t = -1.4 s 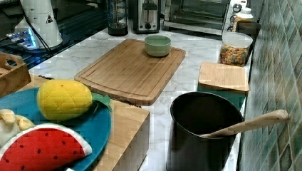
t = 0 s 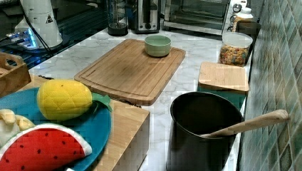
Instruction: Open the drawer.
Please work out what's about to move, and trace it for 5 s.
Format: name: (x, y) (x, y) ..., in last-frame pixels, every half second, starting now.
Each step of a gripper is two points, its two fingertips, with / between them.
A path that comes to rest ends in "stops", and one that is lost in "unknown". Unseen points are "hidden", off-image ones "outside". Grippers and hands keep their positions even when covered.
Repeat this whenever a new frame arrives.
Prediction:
wooden drawer: (60, 125) (60, 125) (60, 125) (60, 125) (60, 125) (60, 125) (60, 125) (60, 125) (67, 118) (84, 103) (101, 87)
black robot gripper: outside (97, 54)/(119, 45) (96, 65)/(118, 56) (95, 78)/(116, 68) (90, 91)/(112, 81) (81, 102)/(104, 93) (81, 105)/(104, 97) (83, 107)/(106, 98) (89, 101)/(113, 93) (107, 86)/(127, 80) (124, 72)/(140, 68)

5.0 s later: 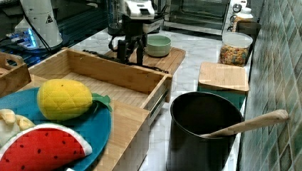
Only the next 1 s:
wooden drawer: (101, 87) (104, 84) (108, 81)
black robot gripper: (124, 72)/(140, 68) (126, 69)/(141, 65) (128, 66)/(142, 62)

